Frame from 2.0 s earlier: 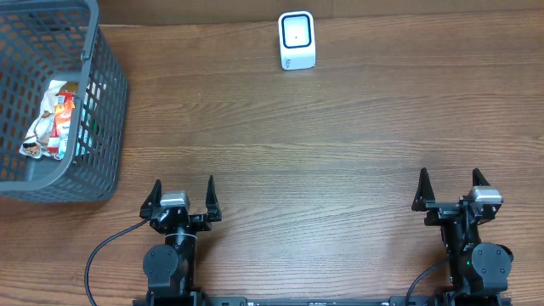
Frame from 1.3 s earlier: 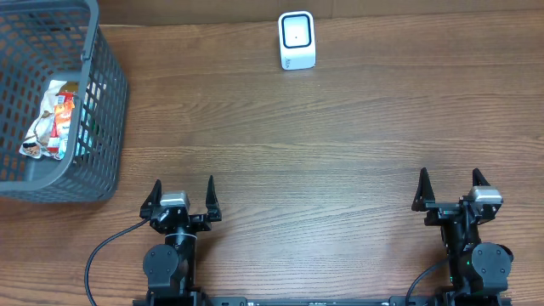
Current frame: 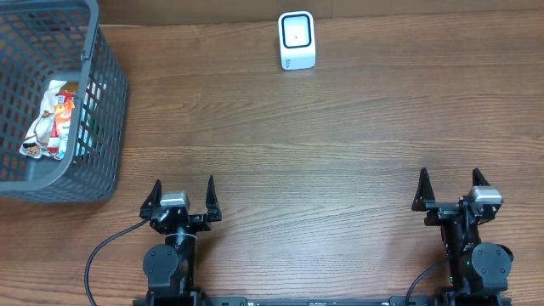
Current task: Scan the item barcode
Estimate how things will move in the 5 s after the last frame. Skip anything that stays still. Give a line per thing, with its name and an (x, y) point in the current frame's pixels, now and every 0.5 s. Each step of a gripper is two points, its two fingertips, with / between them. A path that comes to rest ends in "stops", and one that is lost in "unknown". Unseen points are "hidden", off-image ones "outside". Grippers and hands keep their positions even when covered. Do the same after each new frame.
robot's left gripper: (163, 180)/(208, 178) (163, 180)/(208, 178) (163, 180)/(208, 178) (163, 180)/(208, 178) (163, 180)/(208, 178) (163, 180)/(208, 178) (169, 180)/(213, 180) (191, 192)/(232, 196) (185, 188)/(229, 186) (197, 165)/(222, 160) (154, 119)/(154, 119)

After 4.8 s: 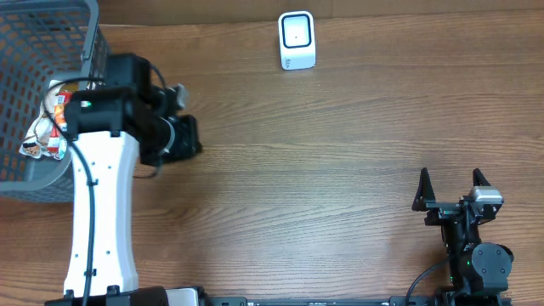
teal wipes packet: (75, 133) (75, 133) (75, 133) (75, 133) (75, 133) (75, 133) (74, 131) (72, 128) (75, 121) (99, 95) (123, 69)
small orange tissue pack: (65, 116) (65, 116) (65, 116) (65, 116) (65, 116) (65, 116) hidden hidden (68, 102) (89, 76) (110, 51)
robot's left gripper: (197, 147)/(197, 147) (73, 89)/(74, 88) outside/(7, 108) (9, 130)/(49, 102) (45, 136)/(81, 115) (69, 136)/(105, 120) (75, 136)/(104, 124) (81, 135)/(100, 127) (55, 114)/(76, 105) (8, 70)/(33, 57) (62, 57)/(92, 46)

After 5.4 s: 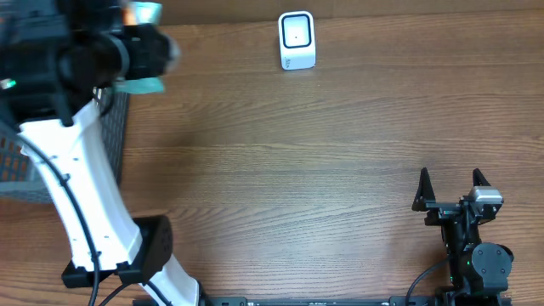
teal wipes packet: (143, 48) (258, 87) (303, 126) (339, 160) (340, 166) (341, 163) stops
small orange tissue pack: (127, 31) (260, 68) hidden hidden hidden hidden hidden hidden (341, 147) stops
robot's left gripper: (145, 50)/(175, 48) (253, 88)/(279, 94) (312, 127)/(334, 134) (325, 158)/(346, 166) (328, 163)/(349, 170) (329, 161)/(350, 168) (319, 159)/(358, 172) (330, 136)/(372, 151) (284, 104)/(328, 115) (122, 41)/(175, 33) outside/(32, 61)

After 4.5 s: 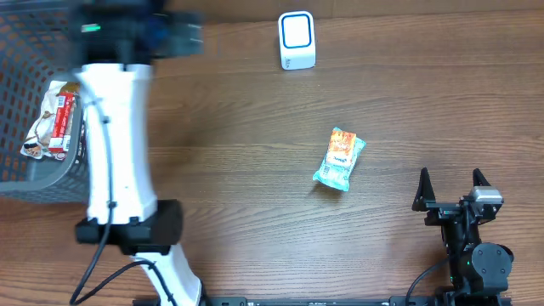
red snack bar: (61, 122) (61, 122) (61, 122) (61, 122) (61, 122) (62, 122) (63, 121) (63, 120) (23, 89) hidden hidden
beige printed snack pouch: (54, 121) (54, 121) (54, 121) (54, 121) (54, 121) (55, 121) (57, 121) (58, 121) (26, 84) (31, 65) (156, 87)
robot's left gripper: (122, 41)/(175, 33) outside/(32, 61) outside/(33, 84) (27, 127)/(66, 109) (46, 130)/(83, 118) (55, 136)/(91, 125) (65, 135)/(86, 128) (71, 131)/(76, 130) (19, 94)/(24, 91) (26, 74)/(32, 70) (171, 91)/(177, 90)

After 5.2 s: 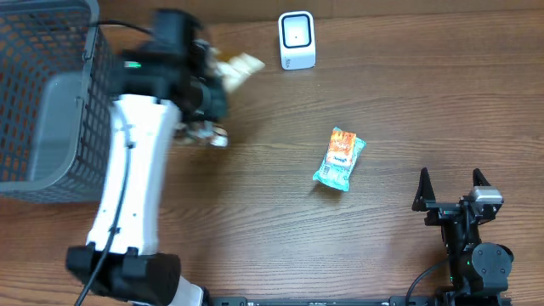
red snack bar: hidden (264, 156) (263, 170) (263, 171) (262, 172) (258, 172) (255, 173) (251, 173) (243, 172) (234, 170) (226, 169)
beige printed snack pouch: (216, 99) (269, 157) (264, 174) (265, 176) (265, 177) (265, 177) (266, 177) (266, 177) (258, 177) (249, 176) (239, 175)
robot's left gripper: (214, 110)/(220, 109) (262, 165)/(267, 165) (261, 182)/(266, 181) (252, 183)/(279, 178) (260, 181)/(271, 179) (257, 182)/(268, 182) (247, 181)/(271, 183) (258, 163)/(297, 166) (286, 169)/(286, 169) (278, 183)/(278, 183) (260, 180)/(260, 180)

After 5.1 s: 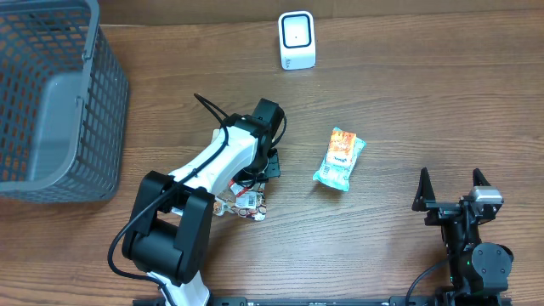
small orange tissue pack: (341, 147) (341, 147) (341, 147) (341, 147) (341, 147) (341, 147) (341, 147) (341, 147) (337, 142) (327, 143) (307, 152)
robot's left gripper: (259, 179)/(259, 179) (259, 163)/(260, 163) (268, 140)/(288, 137) (313, 136)/(326, 136) (327, 140)/(335, 139) (325, 147)/(334, 147) (330, 148)/(334, 148) (332, 148)/(332, 148) (328, 140)/(328, 140) (318, 137)/(318, 137) (284, 138)/(284, 138)

